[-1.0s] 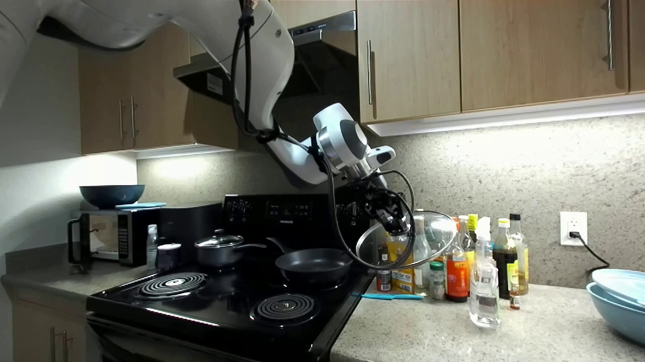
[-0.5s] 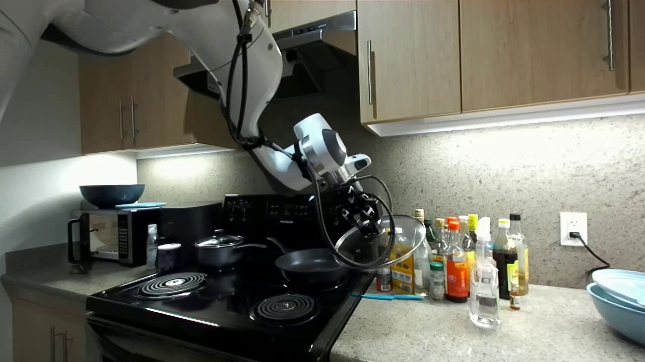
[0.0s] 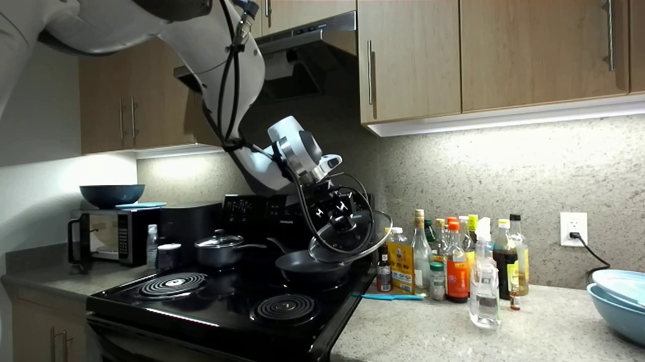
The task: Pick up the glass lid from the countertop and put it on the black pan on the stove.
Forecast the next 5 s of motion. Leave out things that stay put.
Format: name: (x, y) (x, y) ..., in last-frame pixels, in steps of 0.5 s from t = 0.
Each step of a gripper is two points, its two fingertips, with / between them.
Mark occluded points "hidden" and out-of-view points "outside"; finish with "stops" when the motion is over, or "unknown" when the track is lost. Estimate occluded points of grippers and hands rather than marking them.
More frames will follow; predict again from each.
glass lid: (351, 236) (347, 241) (329, 247) (313, 247) (307, 249) (310, 254) (307, 244) (305, 241) (311, 241) (312, 254) (313, 242)
gripper: (352, 225)/(339, 228) (348, 230)/(336, 233) (332, 237)/(319, 241) (317, 237)/(304, 241) (311, 238)/(299, 243) (315, 245)/(302, 249) (313, 233)/(301, 236) (312, 230)/(299, 233) (317, 231)/(304, 234) (318, 244)/(306, 247) (319, 233)/(307, 235)

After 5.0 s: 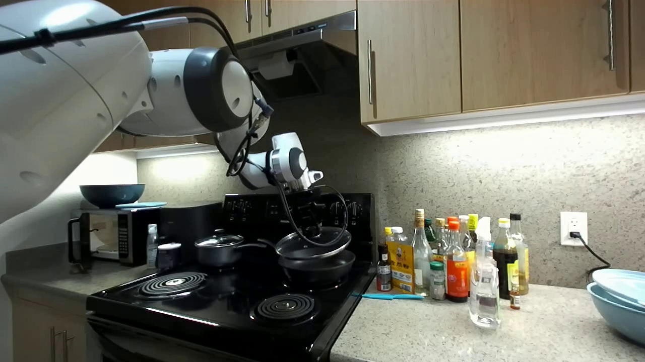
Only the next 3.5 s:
glass lid: (313, 242) (315, 239) (316, 236) (319, 249) (317, 256) (309, 259) stops
gripper: (319, 233)/(307, 235) (319, 224)/(307, 227) (322, 226)/(310, 229) (325, 242)/(313, 245) (325, 245)/(313, 246) (316, 250)/(303, 251) (319, 247)/(301, 249) (325, 228)/(302, 233)

